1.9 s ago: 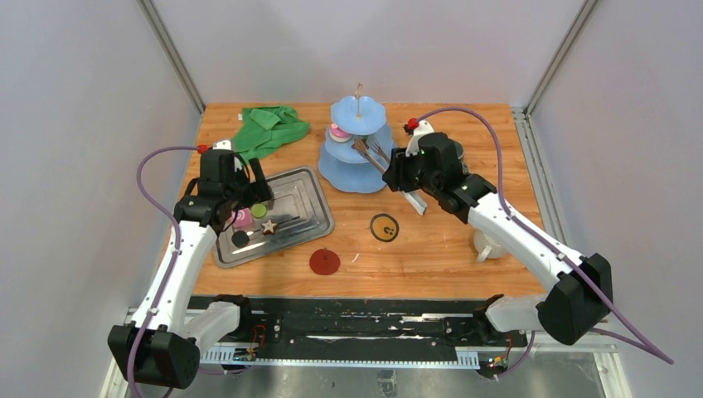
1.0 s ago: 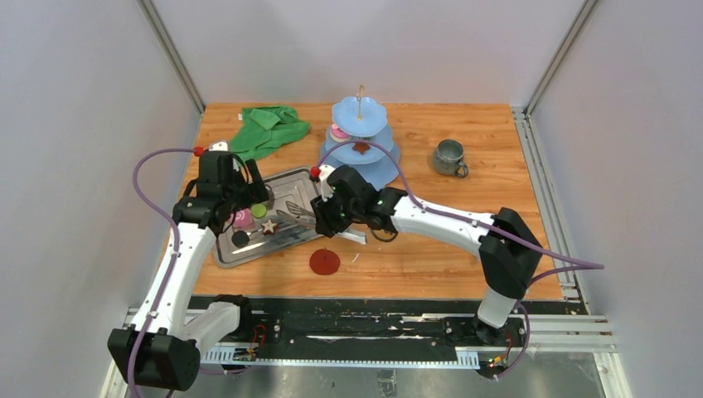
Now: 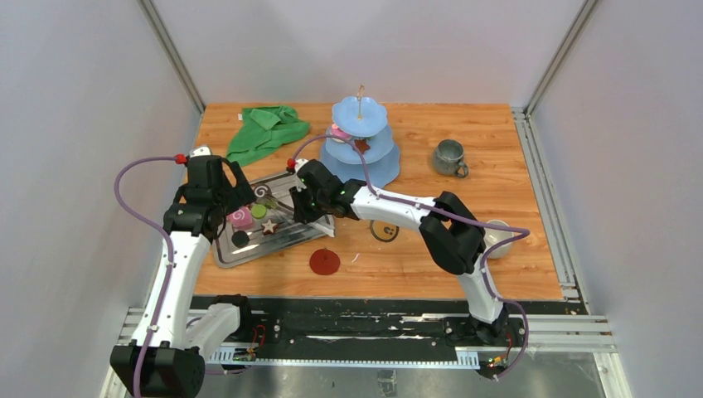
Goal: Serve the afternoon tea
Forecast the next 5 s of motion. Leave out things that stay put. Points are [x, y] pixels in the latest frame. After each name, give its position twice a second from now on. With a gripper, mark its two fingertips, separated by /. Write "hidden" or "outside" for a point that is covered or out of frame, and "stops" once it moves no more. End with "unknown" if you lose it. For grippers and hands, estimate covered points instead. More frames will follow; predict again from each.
metal tongs: [298, 214] [309, 219] [348, 201] [390, 173] [419, 150] [407, 147] [399, 146] [401, 145] [412, 156] [373, 210] [343, 228]
chocolate swirl cake roll: [261, 192] [270, 197] [300, 164] [353, 126] [391, 99] [376, 103] [369, 105] stops
robot's left gripper: [216, 207]/[248, 192] [217, 207]/[248, 192] [220, 205]/[251, 190] [224, 203]/[255, 189] [225, 203]/[255, 188] [224, 203]/[255, 188] [224, 203]/[255, 188] [224, 203]/[255, 188] [224, 203]/[255, 188] [211, 214]/[241, 197] [206, 258]/[221, 229]
robot's right gripper: [296, 219]/[299, 217] [306, 223]/[309, 221] [348, 203]/[351, 201] [402, 164]/[406, 163] [422, 151]/[426, 151] [402, 150]/[406, 149] [394, 152]/[397, 151] [391, 148]/[403, 146] [405, 158]/[414, 155] [368, 216]/[374, 210] [338, 233]/[344, 226]

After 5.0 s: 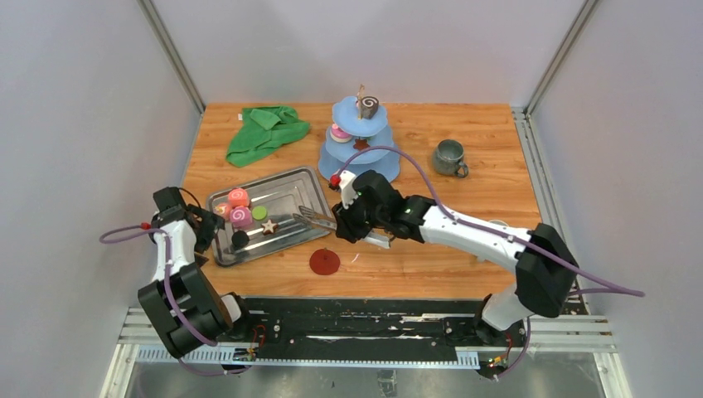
metal tongs: [342, 229] [335, 230] [330, 225] [331, 227] [333, 225] [333, 224] [322, 230] [322, 230] [317, 233] [314, 242] [316, 233]
robot's left gripper: [207, 258]/[221, 229] [204, 243]/[216, 213] [181, 245]/[187, 217] [190, 252]/[195, 228] [199, 237]/[207, 214] [206, 228]/[215, 206] [207, 229]/[217, 206] [196, 210]/[212, 185] [190, 210]/[212, 187] [192, 214]/[215, 191] [194, 213]/[216, 190]
robot's right gripper: [337, 234]/[343, 227] [329, 237]/[335, 230] [326, 231]/[332, 223] [328, 233]/[334, 226] [330, 230]/[336, 224] [330, 230]/[336, 223] [317, 236]/[325, 227] [316, 237]/[324, 227] [312, 241]/[320, 230] [312, 249]/[320, 240] [314, 243]/[319, 237]

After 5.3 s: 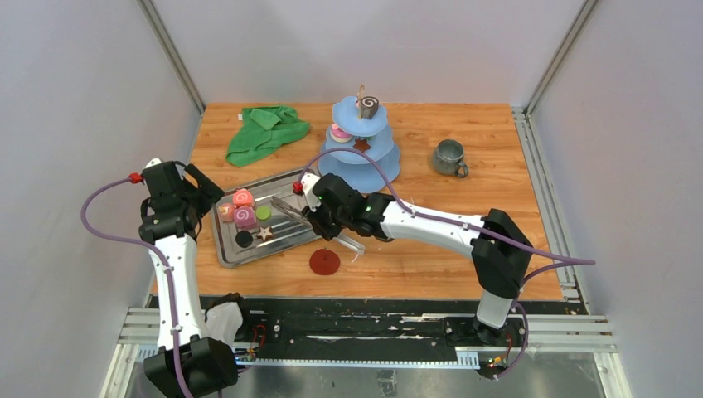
metal tongs: [317, 227] [310, 224] [303, 222] [300, 221] [300, 222] [309, 216] [338, 187] [364, 159] [369, 144] stops
green macaron: [263, 212] [263, 212] [262, 211] [261, 209] [264, 209] [275, 201] [303, 164] [329, 129] [339, 114] stops
robot's right gripper: [315, 231]/[320, 226] [302, 230]/[309, 221] [297, 234]/[305, 225] [293, 231]/[301, 221] [289, 225]/[297, 216] [304, 226]/[311, 217] [331, 199]/[340, 191] [358, 156]/[369, 150] [364, 146]/[375, 141] stops

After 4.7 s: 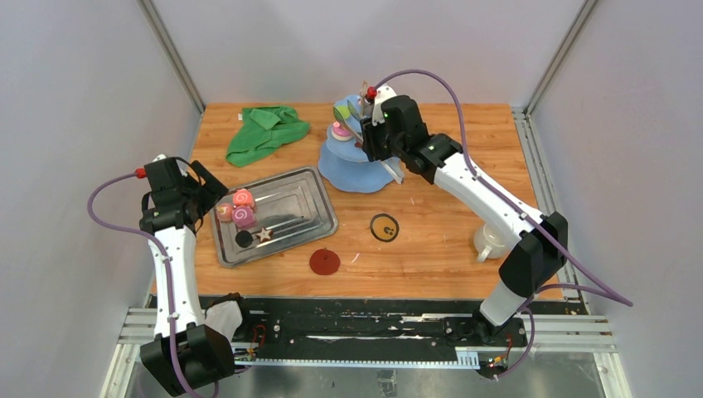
metal tongs: [369, 144] [373, 145] [374, 145] [376, 147] [381, 160] [328, 208] [300, 216] [293, 214] stops
robot's right gripper: [365, 146]/[376, 142] [369, 146]/[379, 142] [368, 146]/[381, 141] [371, 148]/[381, 144] [375, 162]/[382, 158] [323, 223]/[329, 216] [294, 221]/[301, 214] [288, 224]/[295, 216] [282, 223]/[290, 215] stops

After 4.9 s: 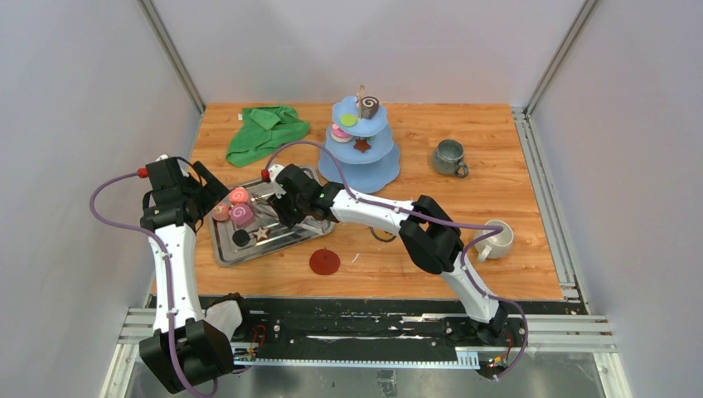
metal tongs: [287, 213] [291, 218] [289, 215] [288, 212] [286, 210] [283, 209] [277, 212] [285, 213] [303, 214] [330, 214] [382, 206]
coral swirl cake roll: [238, 197] [237, 198] [237, 198] [236, 198] [236, 198] [237, 198] [236, 197] [244, 196] [259, 192] [280, 187] [338, 168]
robot's right gripper: [281, 222]/[288, 215] [286, 226]/[293, 218] [285, 218]/[292, 210] [280, 216]/[287, 208] [280, 218]/[287, 211] [276, 217]/[284, 208] [275, 218]/[282, 209] [281, 216]/[282, 214] [299, 214]/[300, 212] [332, 215]/[333, 214] [383, 207]/[385, 206]

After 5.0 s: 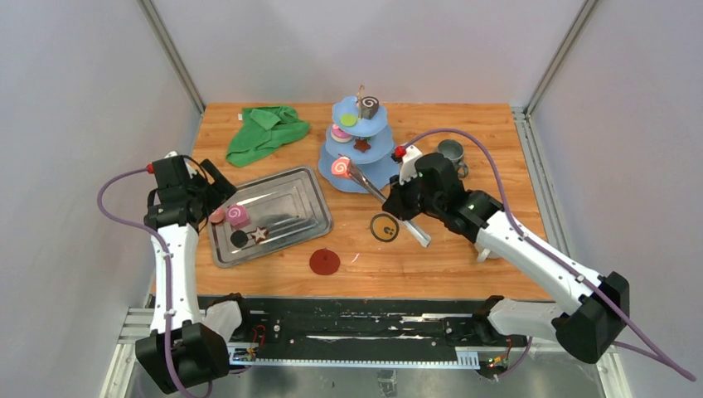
metal tongs: [386, 206] [401, 214] [386, 210] [371, 202] [364, 197] [366, 207] [361, 218] [322, 231] [309, 237] [305, 239] [304, 238]
coral swirl cake roll: [342, 167] [361, 178] [353, 177] [340, 172] [334, 166] stops
robot's left gripper: [212, 208]/[236, 187] [249, 206]/[276, 193] [248, 205]/[276, 193] [246, 204]/[274, 192] [244, 202]/[273, 190] [244, 201]/[273, 189] [239, 202]/[269, 190] [232, 202]/[263, 190] stops
robot's right gripper: [385, 206]/[386, 205] [399, 215]/[401, 214] [385, 211]/[386, 211] [366, 202]/[368, 202] [360, 195]/[362, 195] [364, 197]/[372, 197] [352, 228]/[359, 225] [312, 236]/[318, 229] [309, 247]/[315, 237] [304, 247]/[310, 236] [303, 247]/[308, 237]

